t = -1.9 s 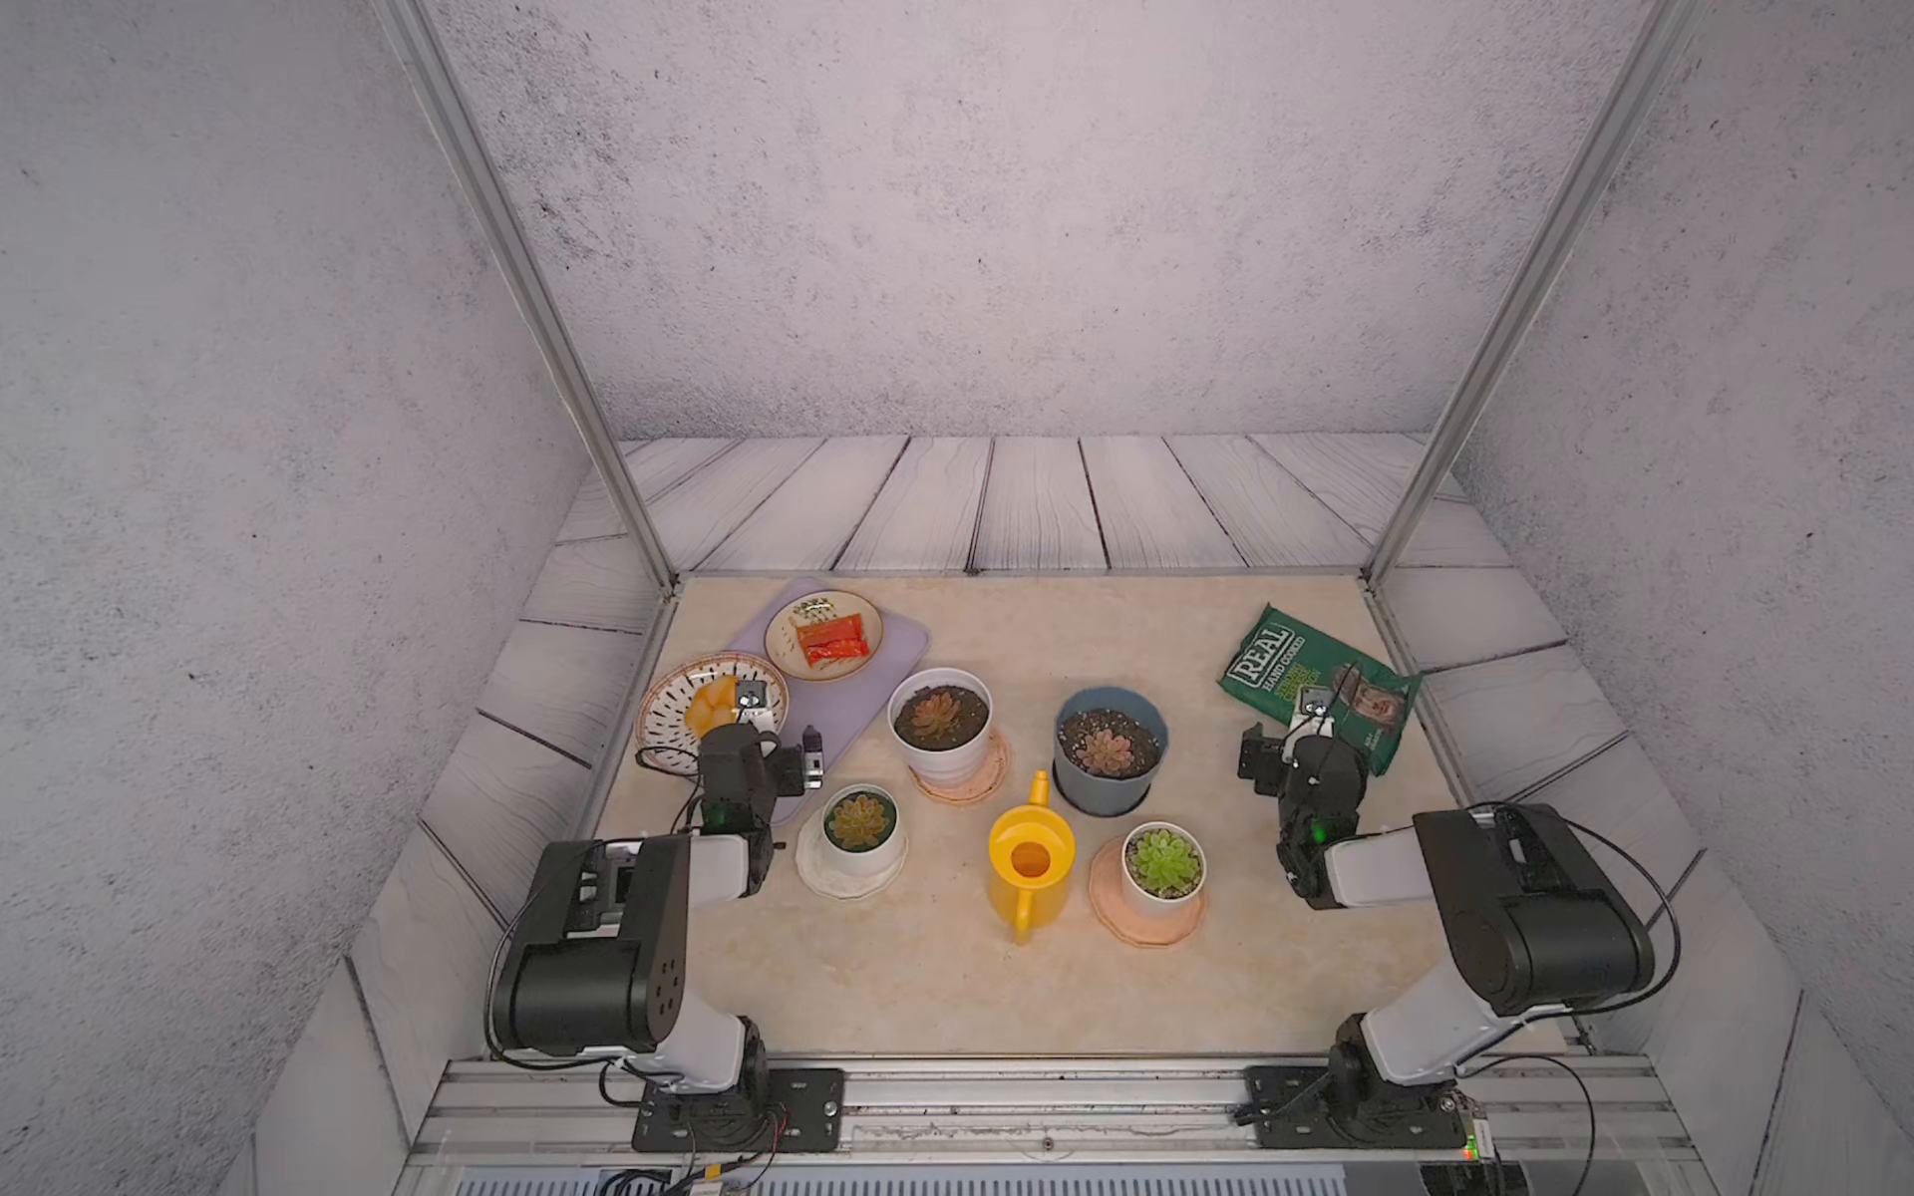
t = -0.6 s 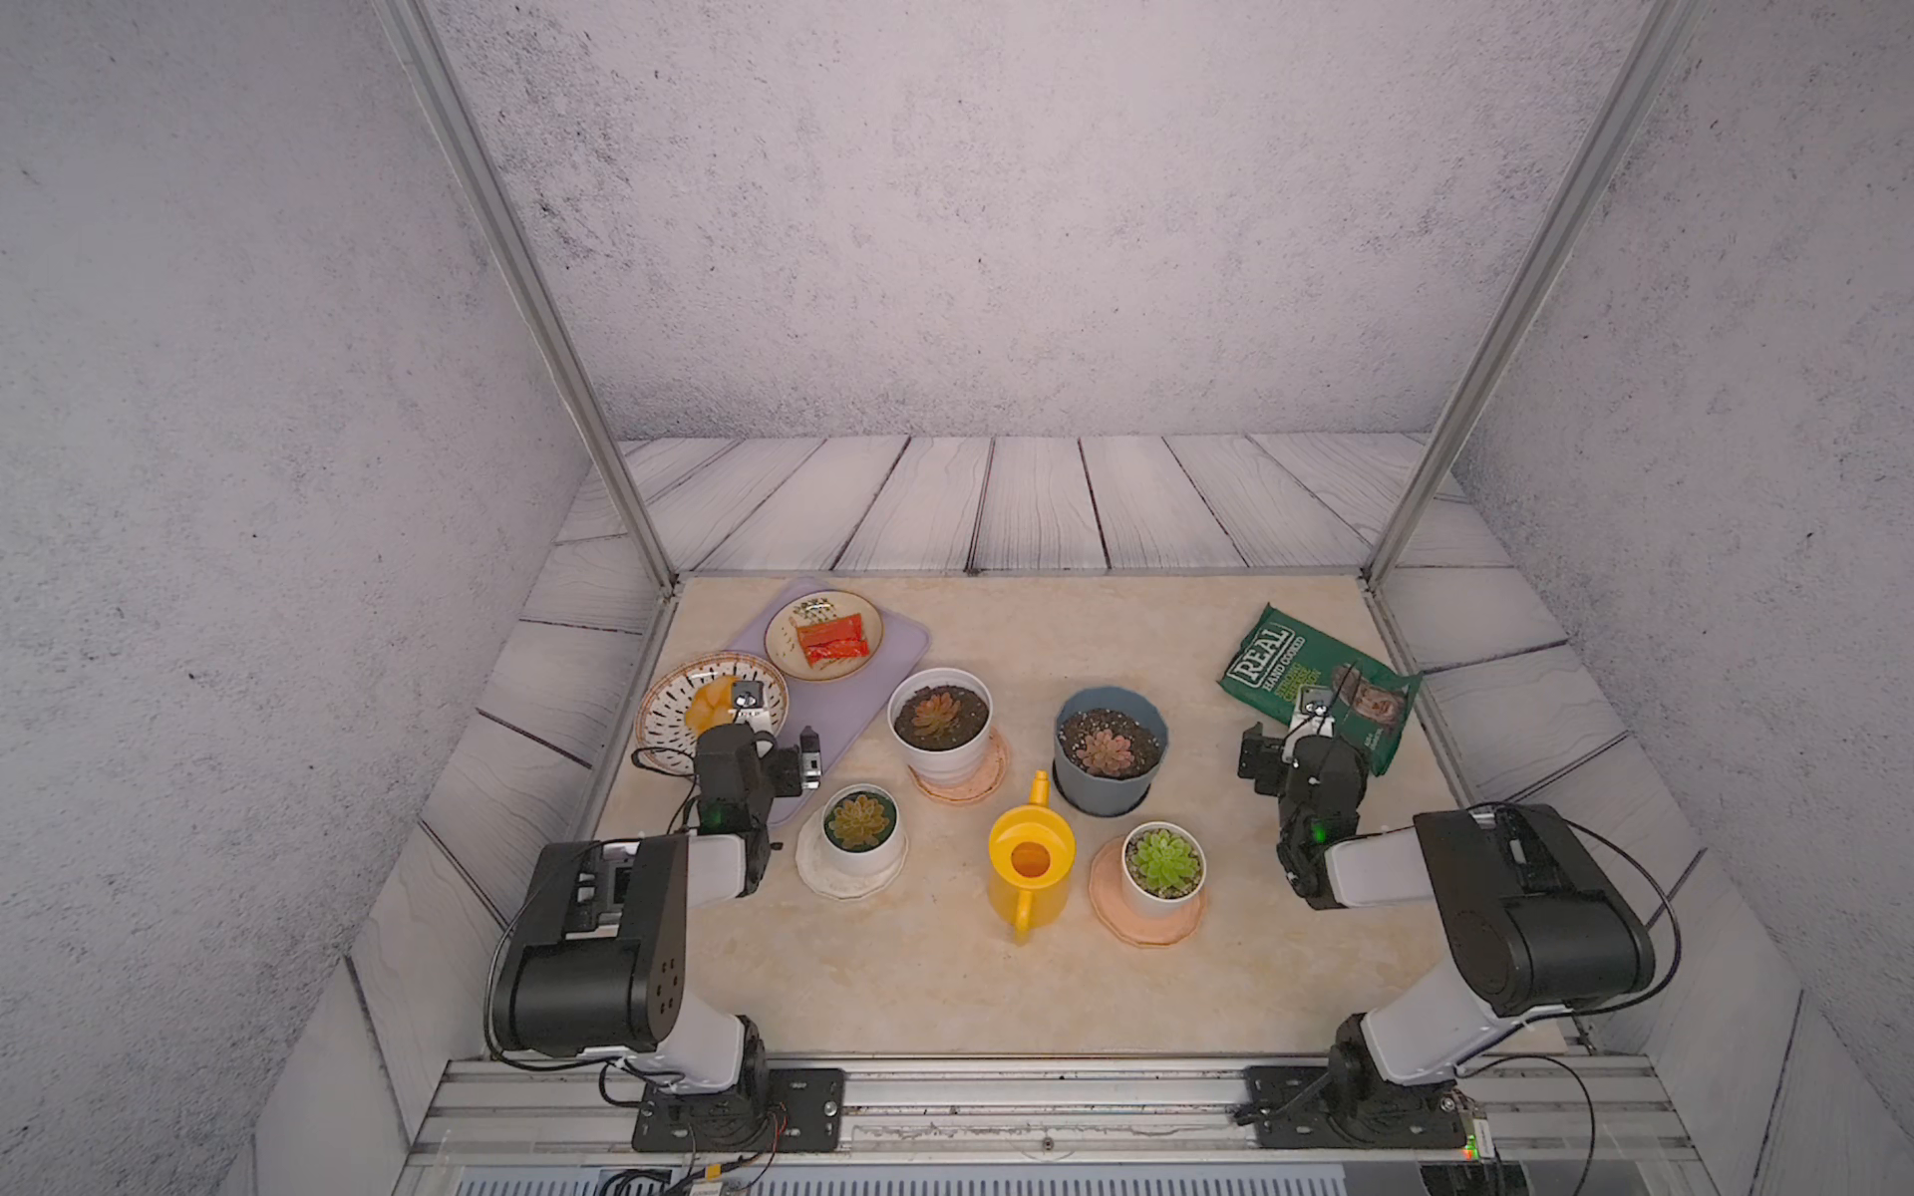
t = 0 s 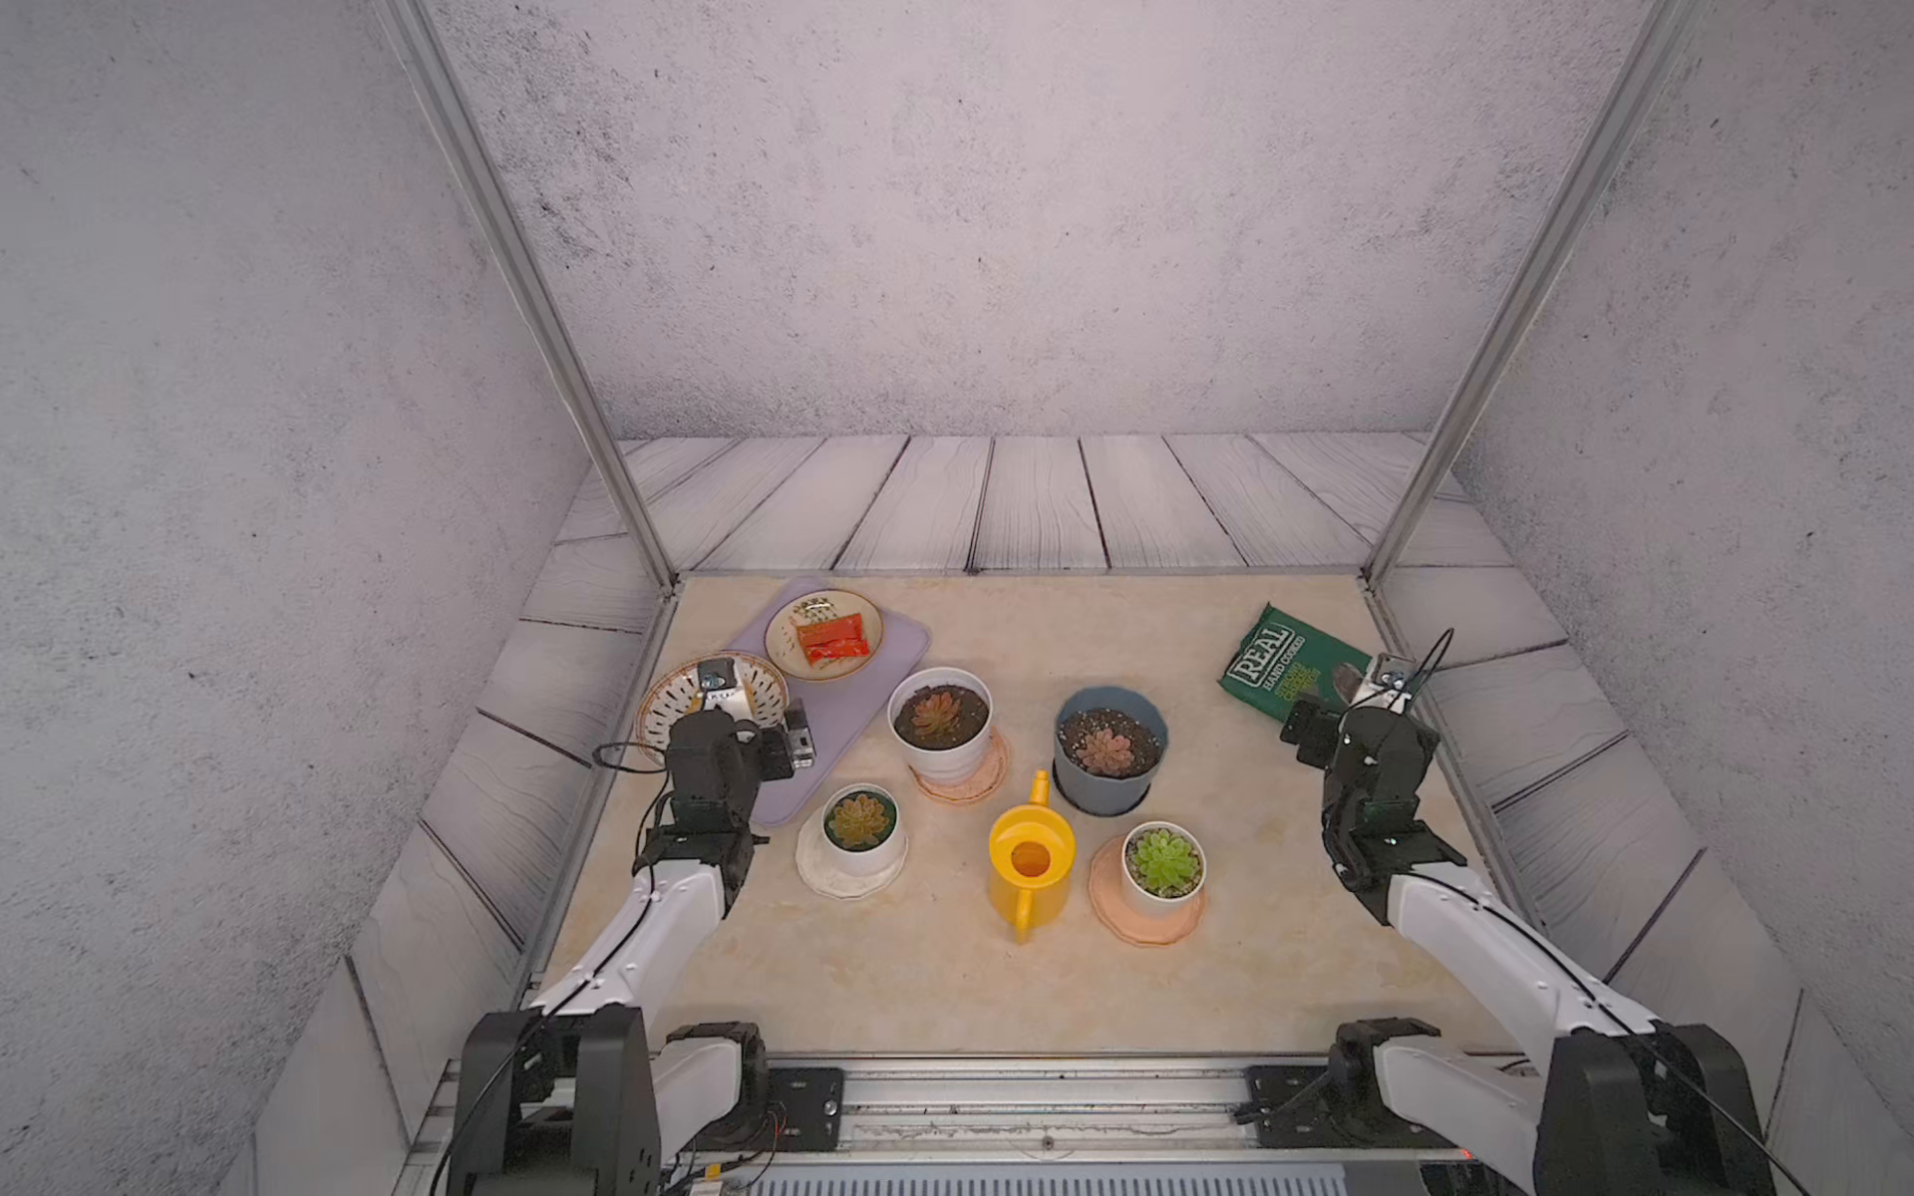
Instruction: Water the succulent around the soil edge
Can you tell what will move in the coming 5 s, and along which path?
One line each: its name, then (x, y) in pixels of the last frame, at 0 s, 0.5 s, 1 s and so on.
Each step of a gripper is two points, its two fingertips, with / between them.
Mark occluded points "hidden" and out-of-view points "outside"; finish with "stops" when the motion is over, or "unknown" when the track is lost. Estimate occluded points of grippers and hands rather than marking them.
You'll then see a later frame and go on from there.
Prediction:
yellow watering can: (1032, 864) (1032, 864) (1032, 864) (1029, 862) (1026, 860) (1023, 858) (1014, 861) (1026, 858) (1011, 843) (962, 815) (868, 780)
left gripper: (786, 718)/(808, 721) (861, 739)/(891, 733) (930, 861)/(975, 852) (951, 872)/(988, 868) (972, 883)/(1001, 884) (993, 894)/(1014, 900) (972, 888)/(987, 897) (981, 876)/(993, 888) (960, 861)/(972, 873) (905, 832)/(917, 844) (810, 797)/(822, 808)
right gripper: (1286, 727)/(1307, 736) (1280, 745)/(1304, 753) (1283, 783)/(1307, 792) stops

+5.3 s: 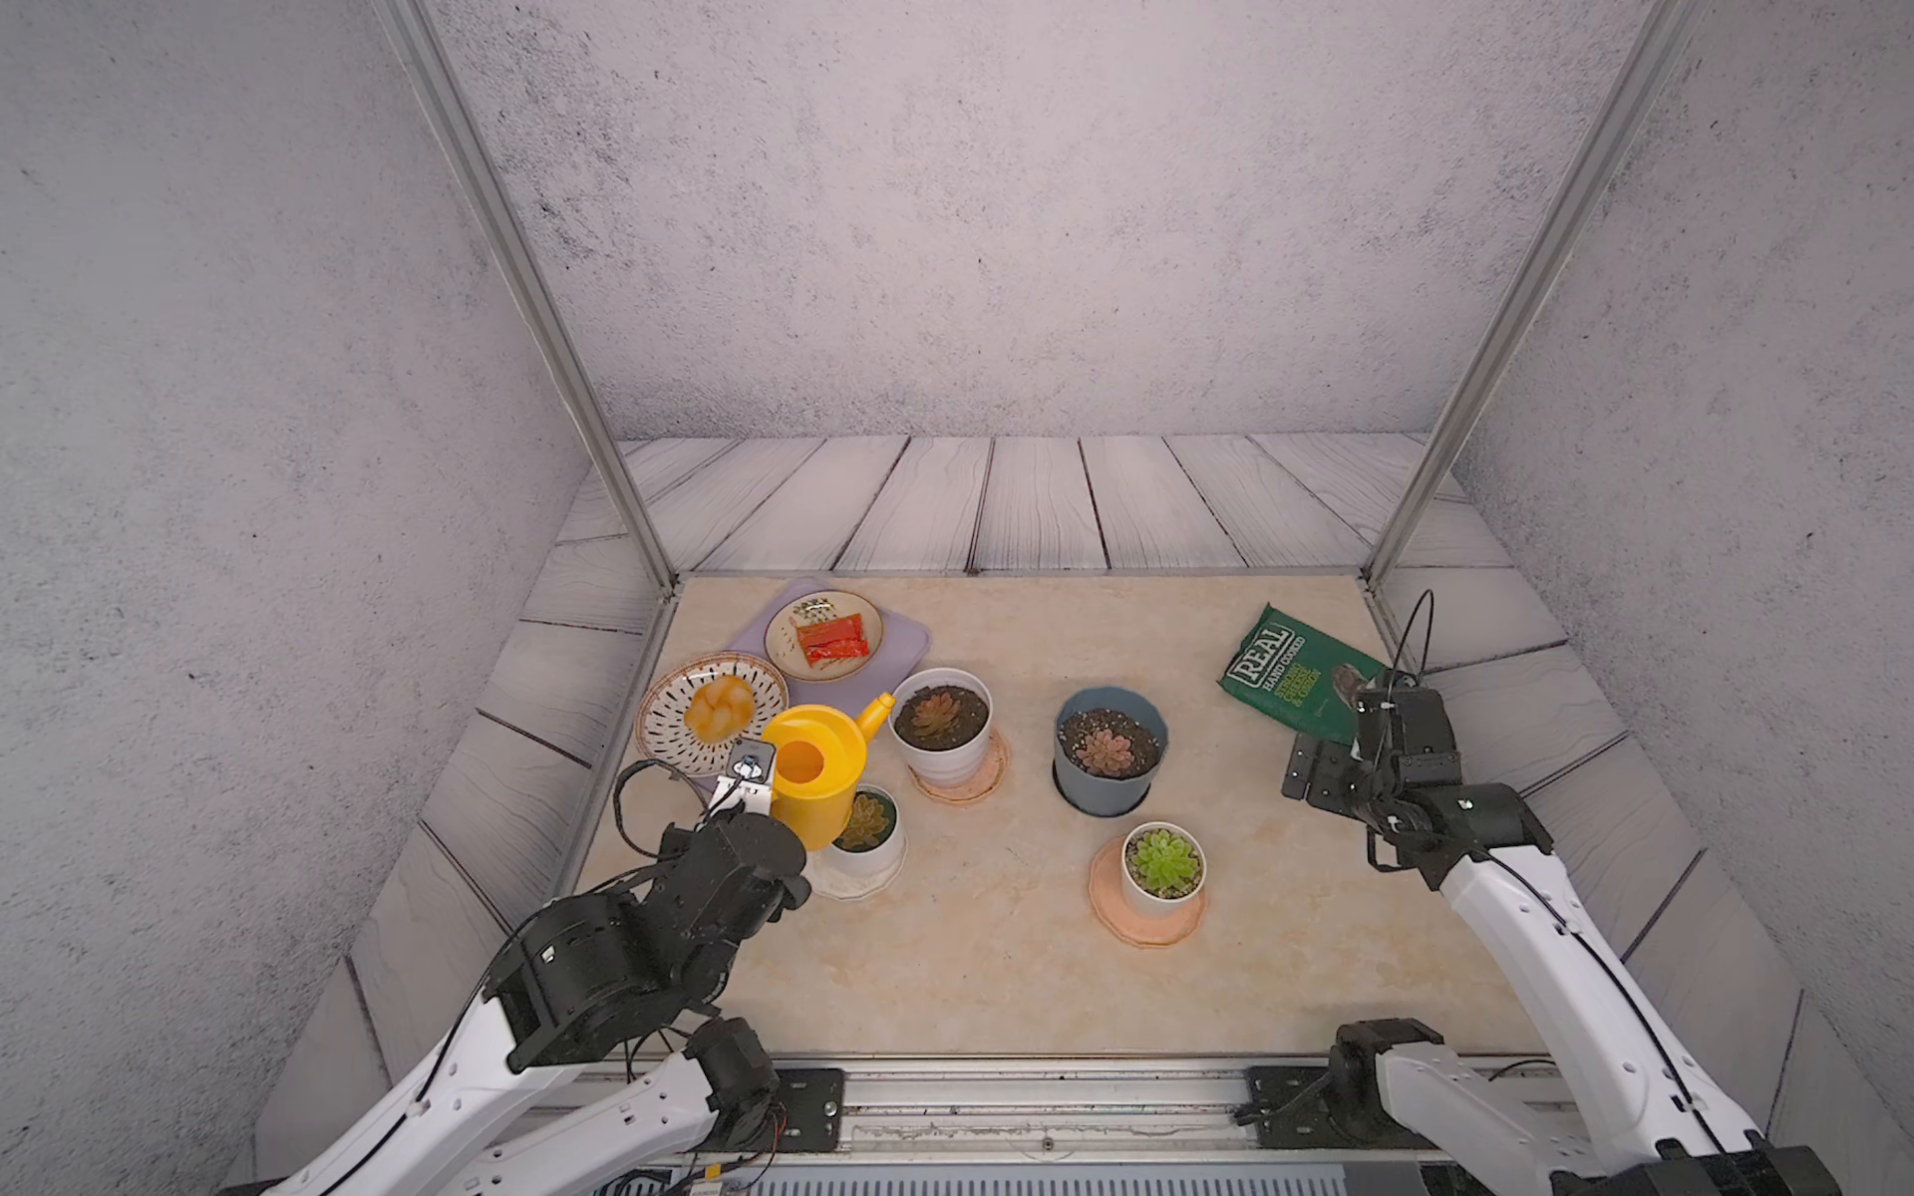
yellow watering can: (817, 771) (795, 747) (793, 771) (787, 806) (792, 821) (800, 828) (803, 826) (800, 819) (791, 820) (785, 834) (782, 854)
left gripper: (766, 789)/(777, 801) (754, 762)/(766, 774) (751, 777)/(763, 789) (742, 810)/(754, 822) (751, 821)/(763, 833) (760, 825)/(772, 837) (762, 823)/(774, 835) (760, 816)/(772, 828) (754, 817)/(766, 829) (749, 831)/(761, 843) (746, 850)/(758, 862)

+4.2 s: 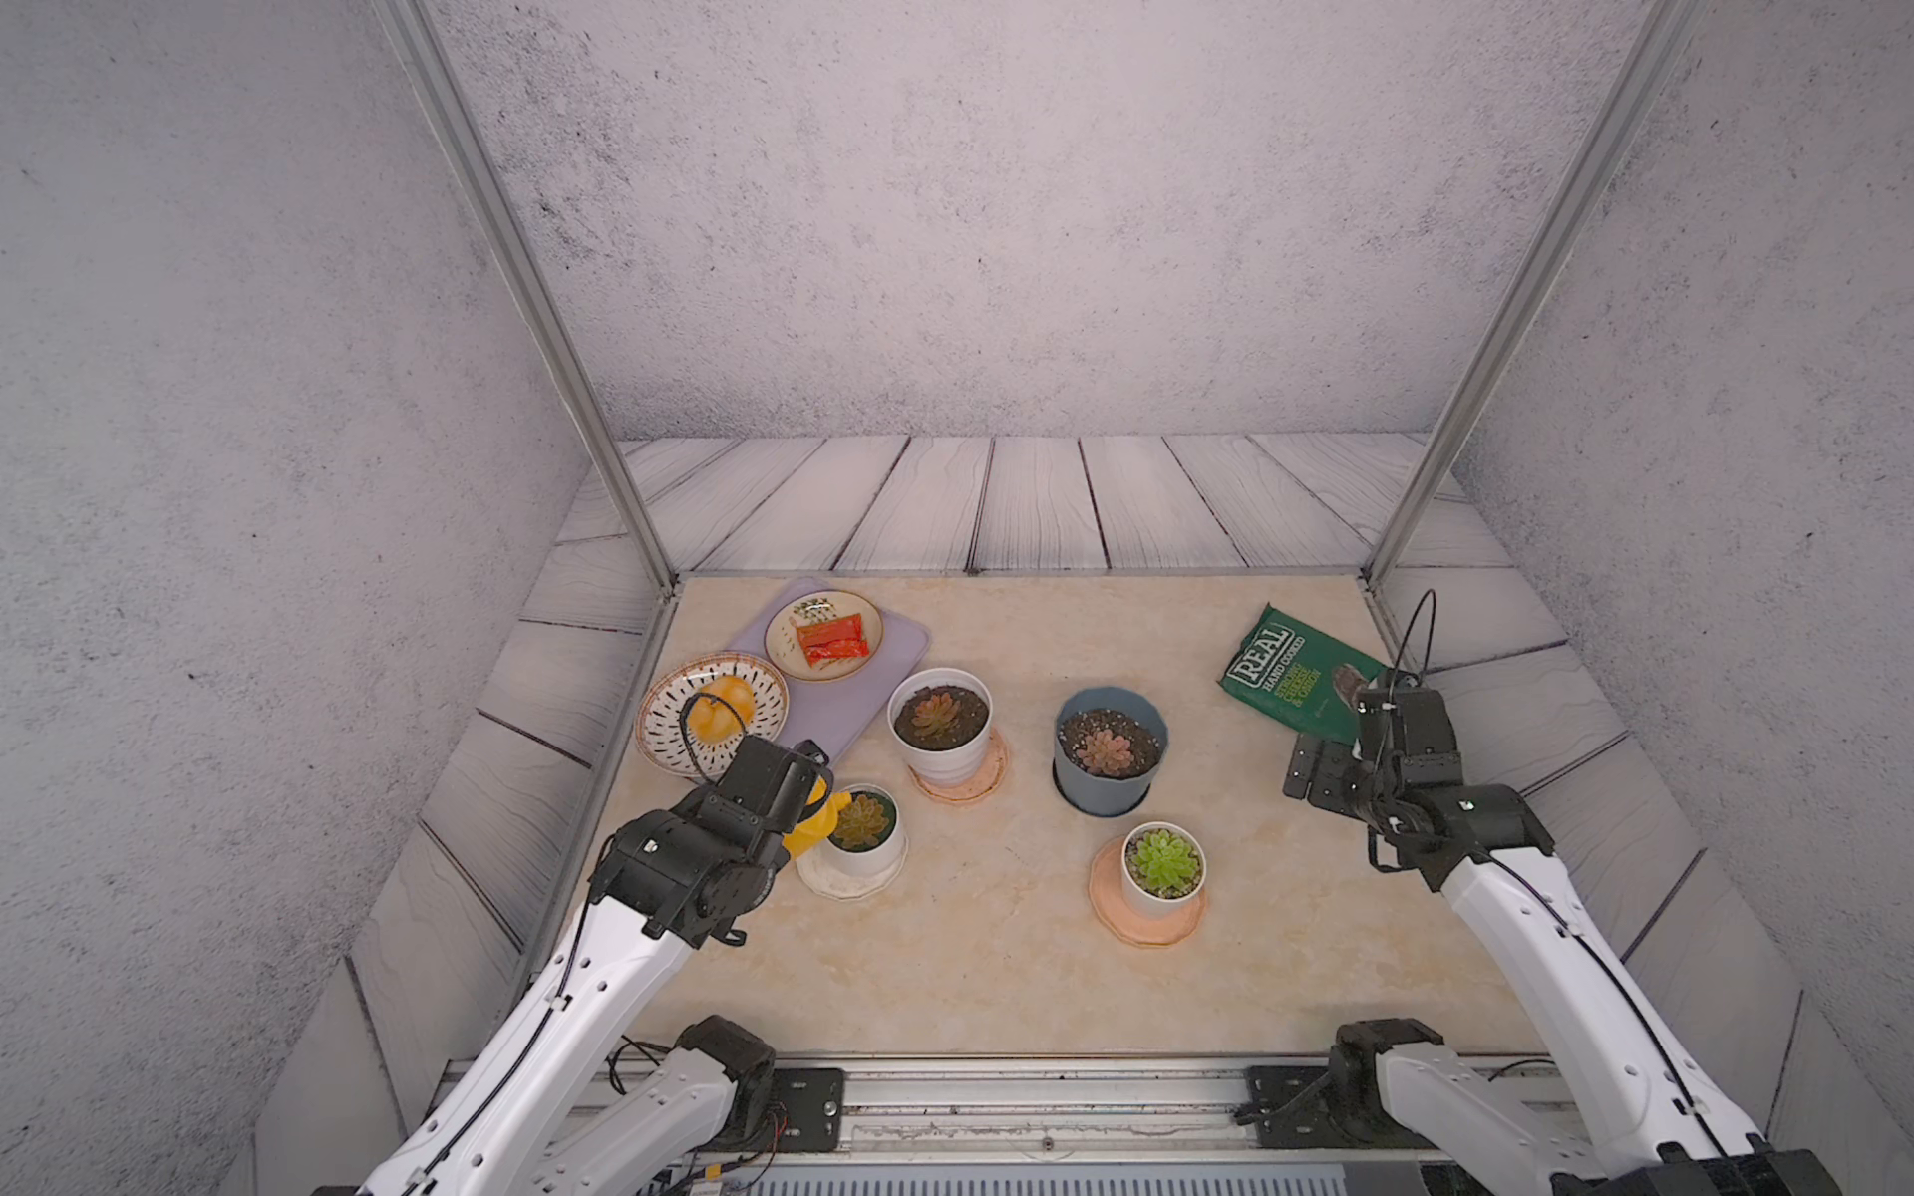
yellow watering can: (786, 822) (783, 842) (780, 862) (777, 882) (792, 877) (813, 861) (818, 845) (817, 831) (834, 785) (851, 739) (872, 698)
left gripper: (751, 819)/(763, 831) (748, 838)/(760, 850) (745, 857)/(757, 869) (742, 876)/(754, 888) (757, 869)/(769, 881) (775, 852)/(786, 864) (776, 839)/(788, 851) (775, 826)/(787, 838) (791, 783)/(803, 795) (807, 740)/(819, 752) (828, 701)/(840, 713)

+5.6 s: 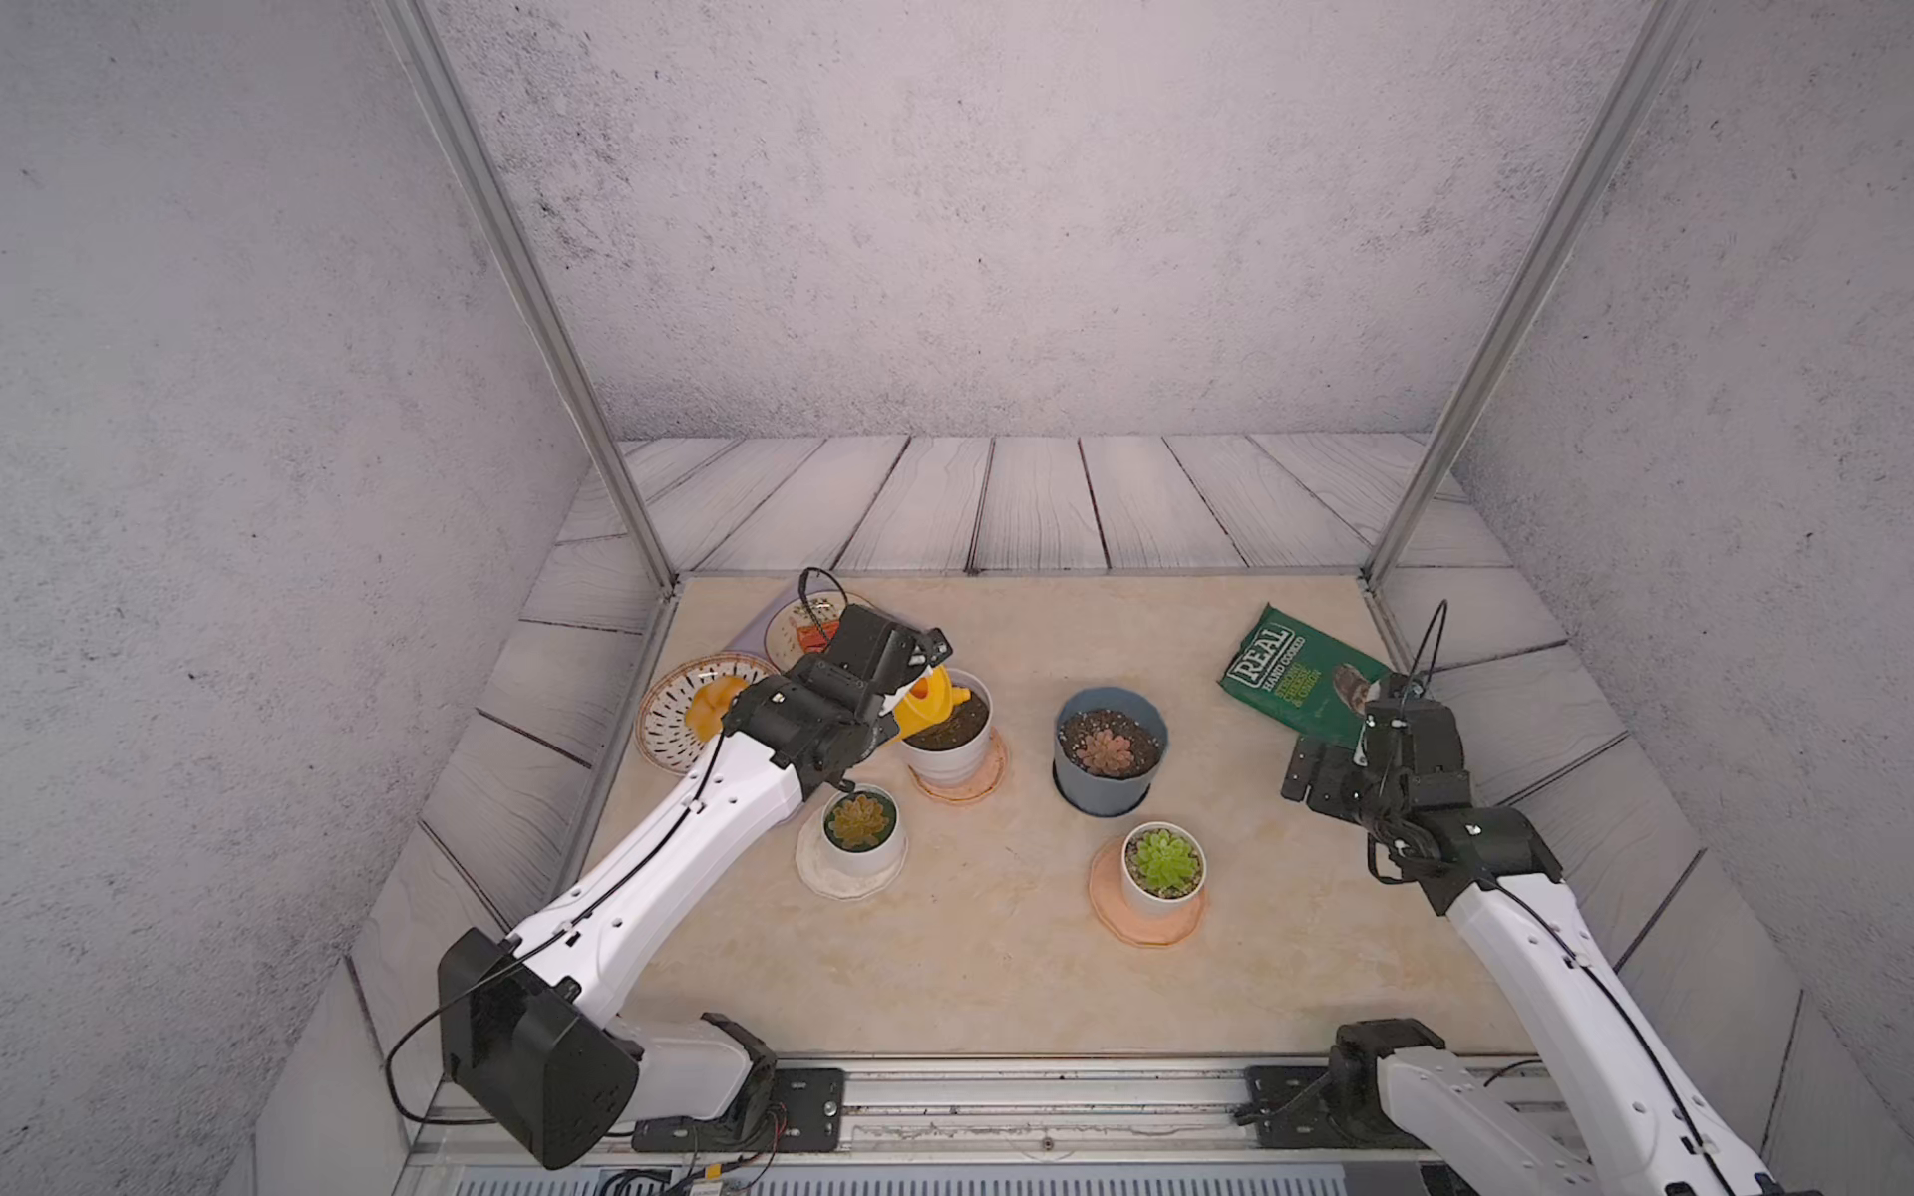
yellow watering can: (900, 706) (897, 700) (885, 691) (871, 697) (862, 714) (855, 734) (867, 749) (894, 741) (910, 724) (917, 709) (983, 703)
left gripper: (864, 694)/(876, 706) (867, 685)/(879, 697) (856, 675)/(868, 687) (846, 679)/(858, 691) (837, 696)/(849, 708) (829, 716)/(841, 728) (838, 731)/(850, 743) (866, 723)/(878, 735) (880, 708)/(892, 720) (882, 696)/(894, 708) (943, 696)/(955, 708)

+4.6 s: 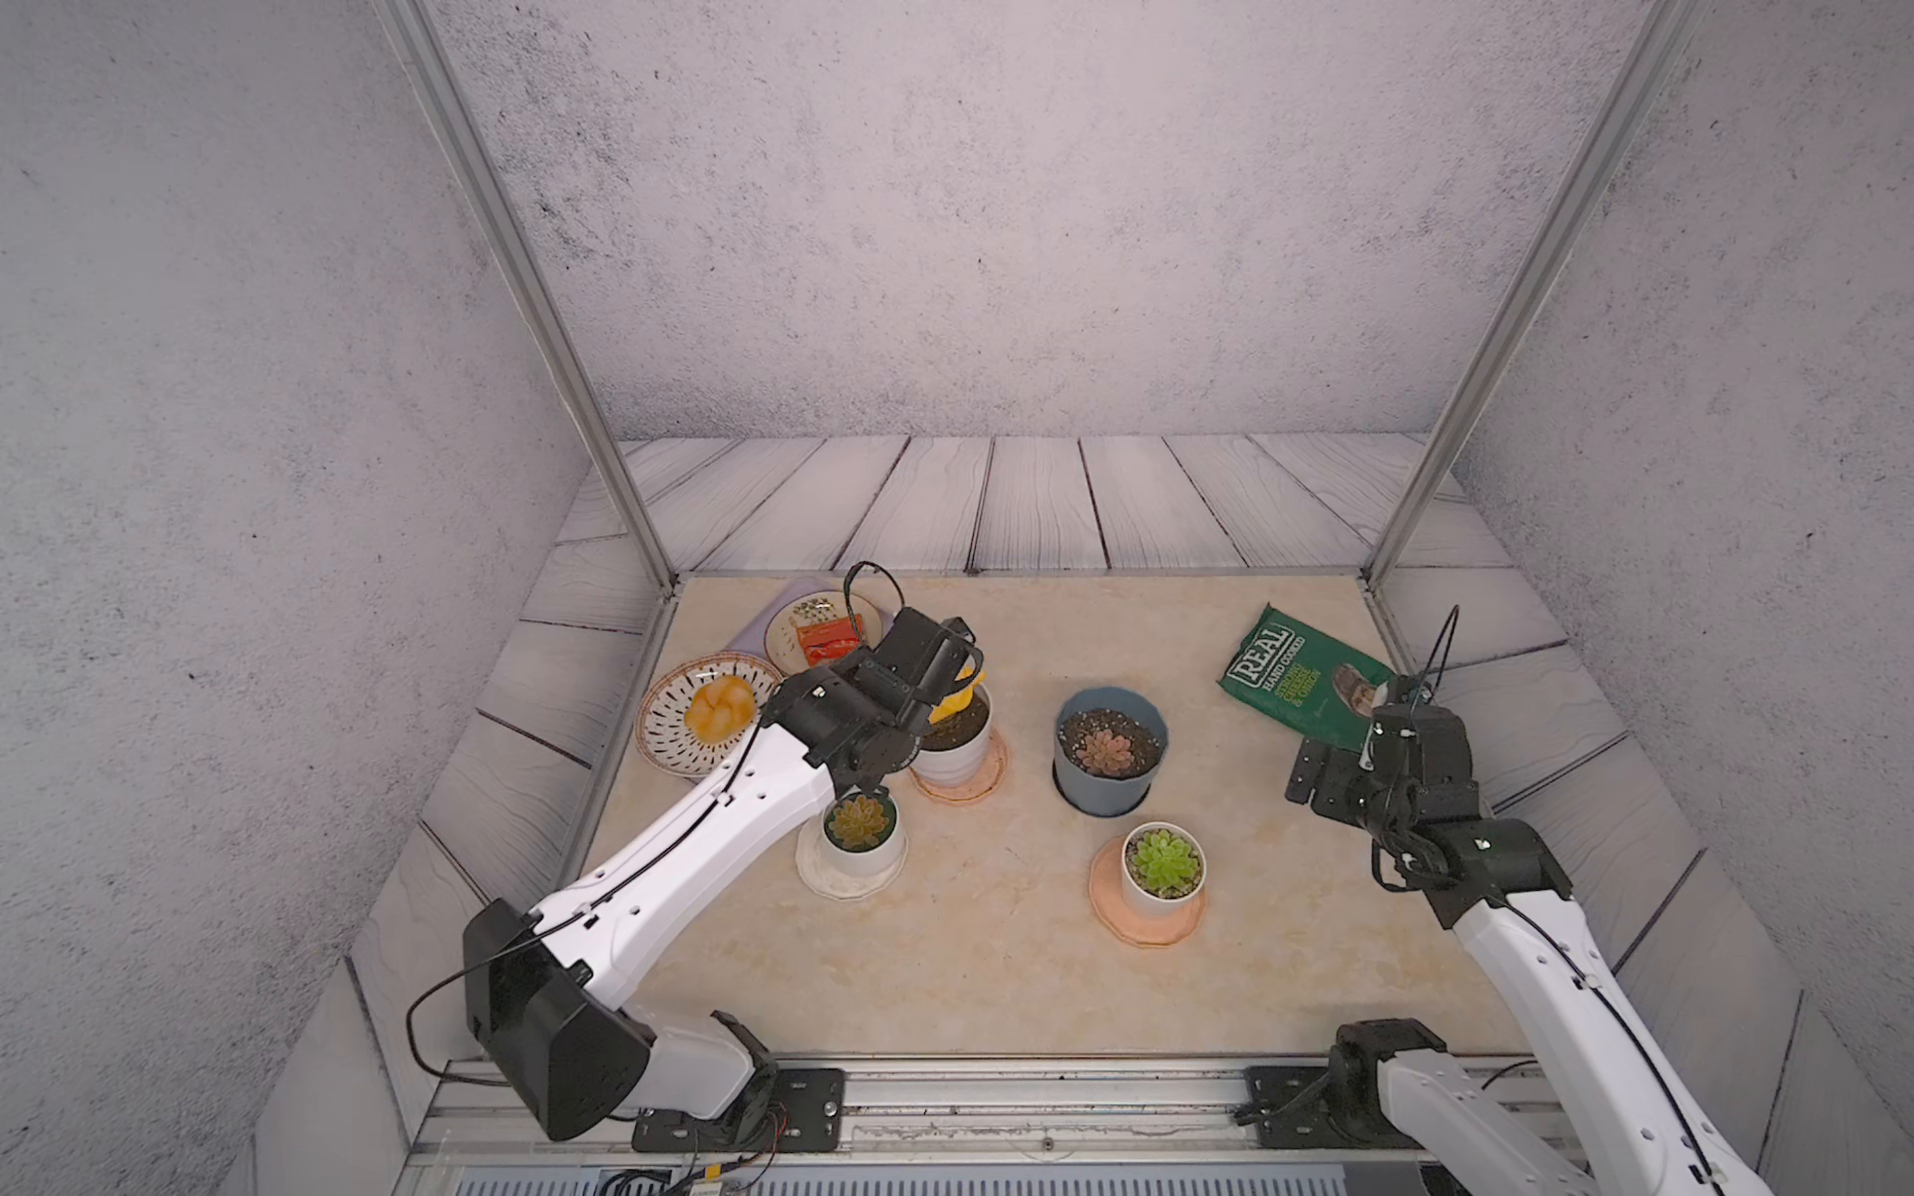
yellow watering can: (918, 706) (999, 703) (1080, 700) (1077, 715) (1074, 712) (1083, 709) (1051, 707) (1020, 706) (1020, 727) (1035, 745) (1080, 744)
left gripper: (882, 694)/(894, 706) (959, 697)/(971, 709) (1035, 700)/(1047, 712) (1053, 697)/(1065, 709) (1062, 694)/(1074, 706) (1074, 691)/(1086, 703) (1047, 691)/(1059, 703) (1020, 691)/(1032, 703) (1020, 712)/(1032, 724) (1032, 730)/(1044, 742) (1080, 730)/(1092, 742)

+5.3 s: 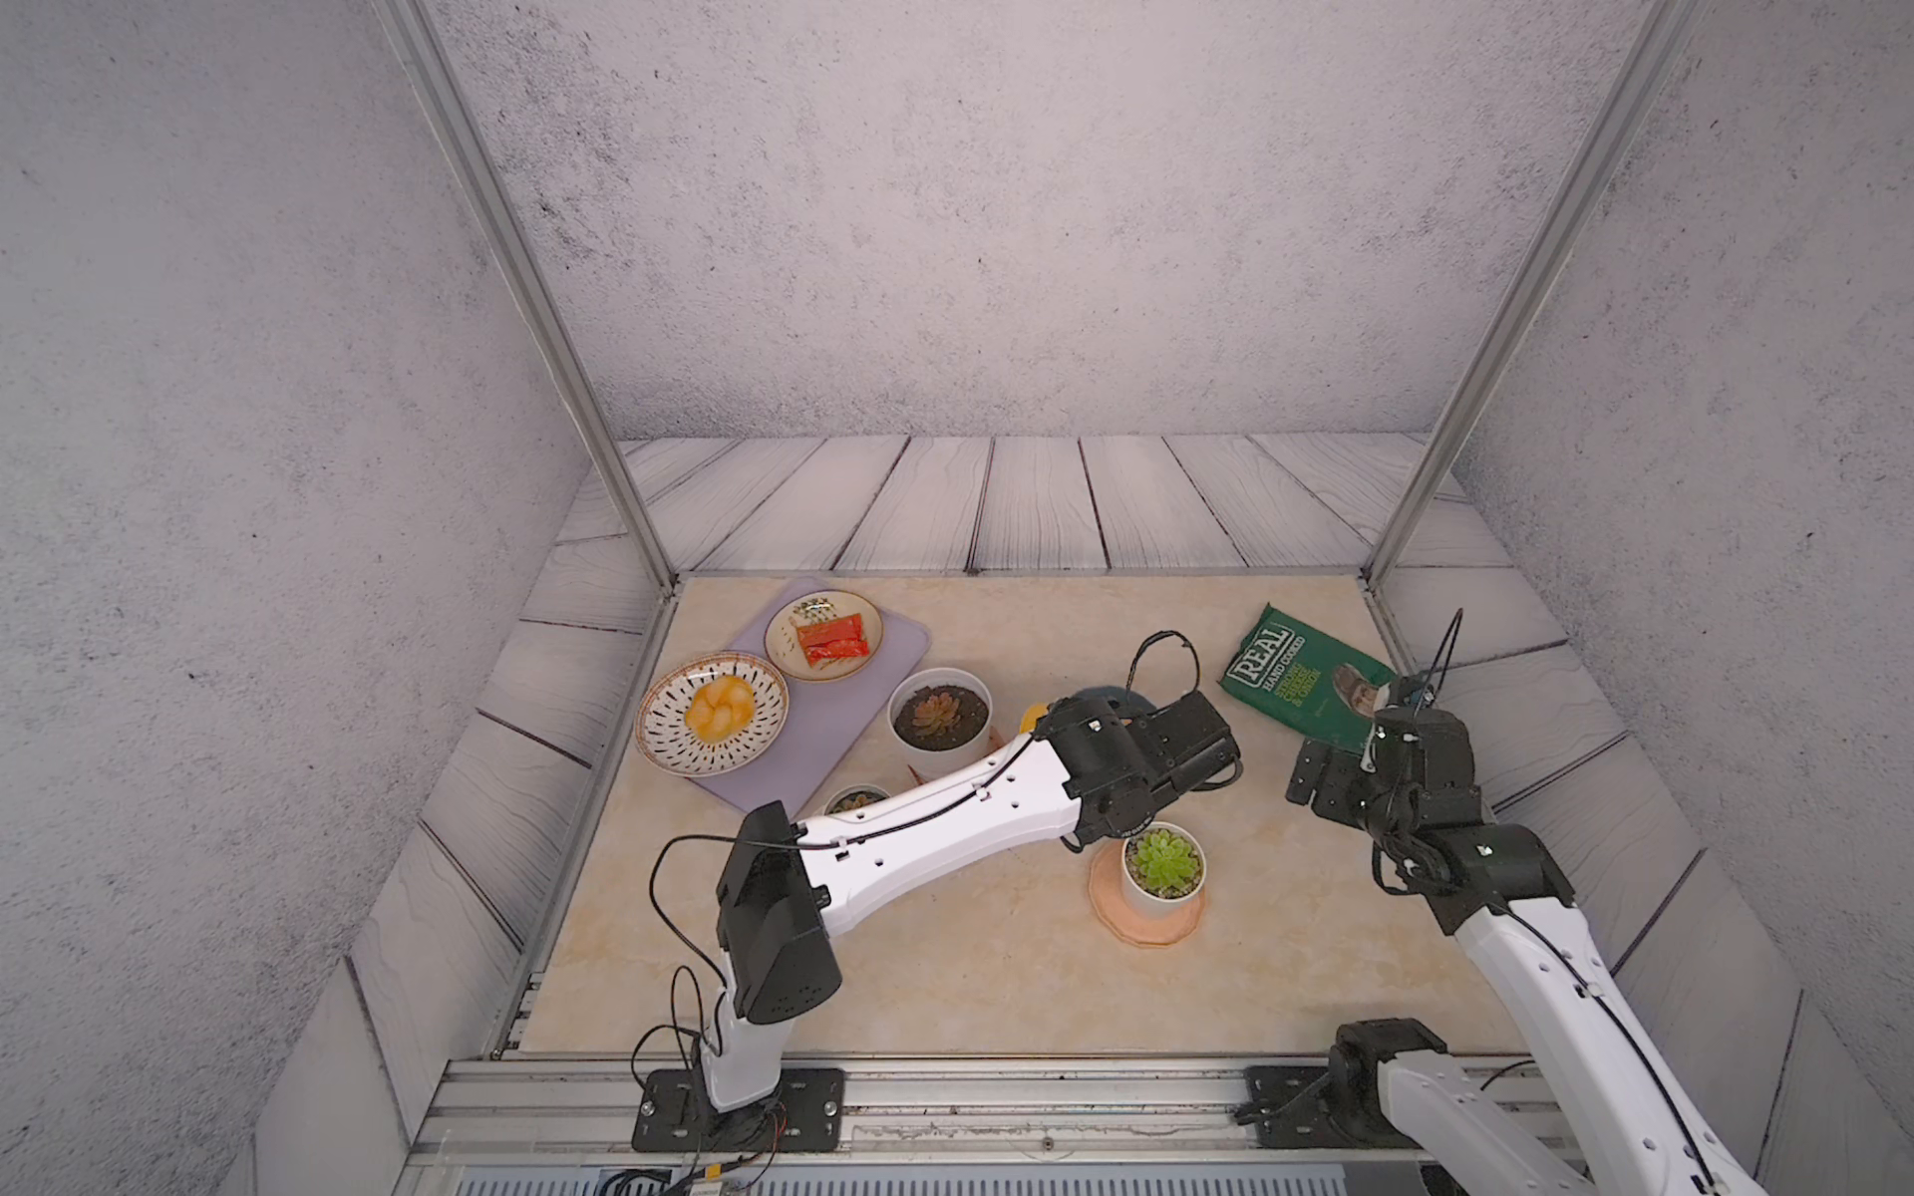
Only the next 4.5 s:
yellow watering can: (1092, 739) (1111, 726) (1102, 710) (1070, 692) (1047, 680) (1036, 684) (1020, 692) (1026, 710) (1022, 736) (1049, 734)
left gripper: (1092, 727)/(1104, 739) (1109, 714)/(1121, 726) (1099, 696)/(1111, 708) (1069, 677)/(1081, 689) (1044, 665)/(1056, 677) (1031, 669)/(1043, 681) (1014, 677)/(1026, 689) (1018, 698)/(1030, 710) (1008, 727)/(1020, 739) (1010, 740)/(1022, 752)

